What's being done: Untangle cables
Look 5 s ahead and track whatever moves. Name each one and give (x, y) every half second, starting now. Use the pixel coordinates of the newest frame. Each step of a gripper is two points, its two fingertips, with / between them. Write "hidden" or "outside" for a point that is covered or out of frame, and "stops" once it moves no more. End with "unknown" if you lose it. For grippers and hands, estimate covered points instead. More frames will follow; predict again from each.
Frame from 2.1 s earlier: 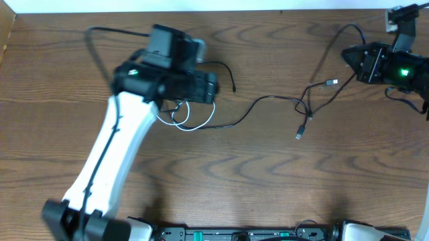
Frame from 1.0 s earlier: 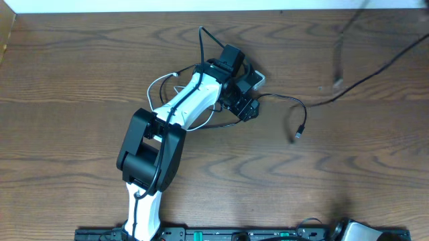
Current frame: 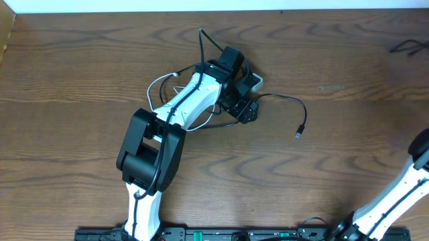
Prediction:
black USB cable: (412, 47) (414, 54) (412, 74) (410, 86) stops
white USB cable: (181, 102) (181, 102) (181, 102) (181, 102) (182, 102) (182, 102) (164, 95) (171, 84) (186, 91) (192, 111) (195, 106)
robot's left gripper: (244, 104)/(259, 116) (244, 104)/(259, 116) (243, 107)/(257, 119) (203, 77)/(226, 83) (178, 100)/(197, 95) (191, 100)/(192, 100) (170, 61)/(171, 62) (140, 38)/(142, 39) (169, 51)/(171, 52) (184, 61)/(185, 62) (185, 63)/(186, 64)
robot's right gripper: outside (423, 46)/outside outside (344, 47)/(371, 58) (320, 51)/(350, 58) (321, 54)/(350, 61) (305, 47)/(329, 53) (281, 48)/(304, 32) (228, 73)/(231, 37) (196, 71)/(196, 63) (189, 70)/(188, 60)

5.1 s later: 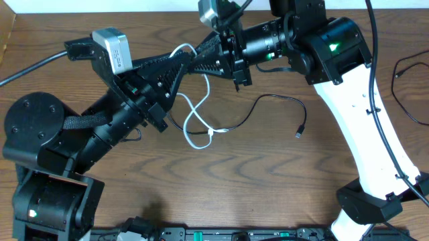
white USB cable: (196, 104) (217, 91) (390, 58) (403, 81) (404, 94) (412, 93) stops
robot's left gripper: (185, 63)/(186, 64) (187, 58)/(195, 63) (199, 52)/(208, 55) (205, 52)/(214, 53) (206, 52)/(215, 53) (207, 67)/(215, 68) (234, 104)/(244, 111) (241, 117)/(248, 125) (239, 115)/(246, 122) (238, 122)/(244, 128) (243, 117)/(243, 117)
robot's right gripper: (187, 66)/(187, 64) (237, 11)/(237, 11) (428, 4)/(428, 4) outside outside outside (396, 52)/(423, 71) (394, 53)/(421, 72) (390, 51)/(416, 69) (387, 50)/(413, 68) (378, 51)/(404, 68)

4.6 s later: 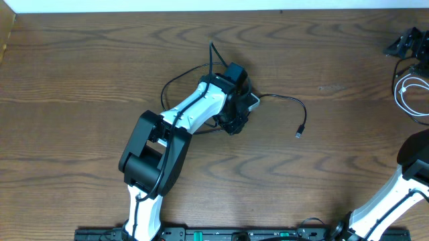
black USB cable: (232, 102) (231, 94) (233, 54) (227, 51) (221, 49) (268, 46) (384, 50) (420, 76) (410, 60) (377, 57) (343, 54)
robot's left gripper: (240, 124)/(244, 129) (248, 99)/(249, 100) outside outside outside outside (175, 28)/(195, 18) (187, 43)/(209, 36) (208, 49)/(229, 44) (208, 50)/(229, 45) (202, 55)/(234, 47)
robot's right gripper: (386, 50)/(412, 68) (371, 50)/(394, 66) (346, 37)/(355, 42) (278, 58)/(284, 35) (216, 57)/(220, 33) (231, 29)/(231, 29) outside outside outside (400, 29)/outside (391, 56)/outside

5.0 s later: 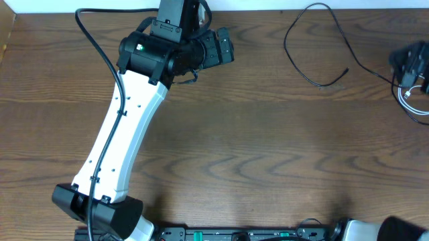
robot's left gripper: (202, 55)/(234, 47) (202, 55)/(234, 47) (202, 55)/(234, 47) (202, 55)/(234, 47) (202, 55)/(234, 47) (202, 55)/(234, 47) (202, 55)/(234, 47) (181, 52)/(216, 46) (134, 38)/(174, 36) (122, 93)/(161, 98) (129, 128)/(165, 133)
robot's right gripper: (391, 56)/outside (392, 81)/outside (370, 105)/(425, 94) (337, 110)/(389, 96) (312, 131)/(354, 121) (305, 140)/(342, 130) stops

